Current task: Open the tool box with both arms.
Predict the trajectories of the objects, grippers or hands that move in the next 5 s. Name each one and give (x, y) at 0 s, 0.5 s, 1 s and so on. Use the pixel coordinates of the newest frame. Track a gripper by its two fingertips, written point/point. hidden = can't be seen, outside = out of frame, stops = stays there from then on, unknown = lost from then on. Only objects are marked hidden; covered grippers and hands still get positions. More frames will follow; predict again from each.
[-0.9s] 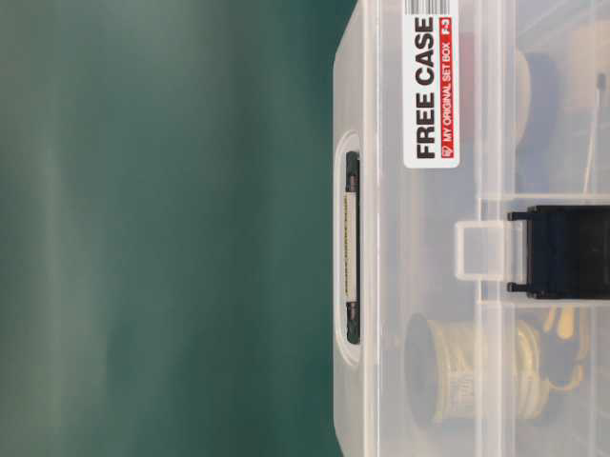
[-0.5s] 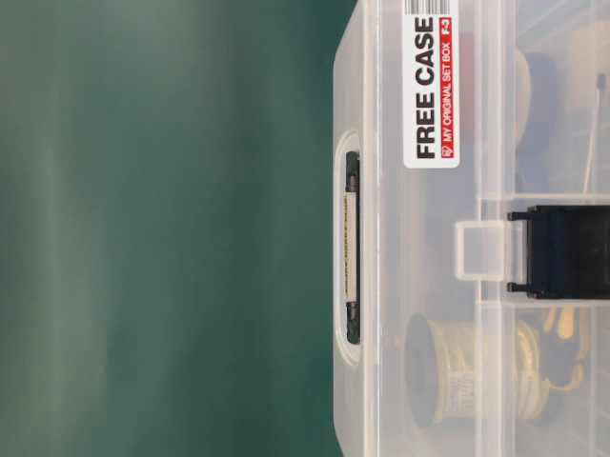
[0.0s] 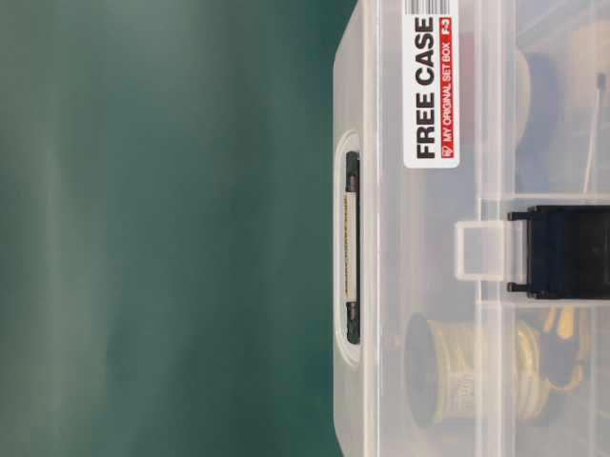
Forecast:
clear plastic toolbox lid: (404, 244) (404, 244) (404, 244) (394, 243) (383, 242) (342, 241) (311, 239) (297, 239) (299, 240) (318, 241) (332, 242)
left gripper: outside outside outside outside outside outside outside outside (273, 434)/(287, 434) (281, 442)/(292, 443) (287, 447)/(296, 450)
right gripper: outside outside outside outside outside outside outside (261, 20)/(274, 21) (266, 42)/(278, 41) (283, 35)/(292, 33) (295, 26)/(302, 22)

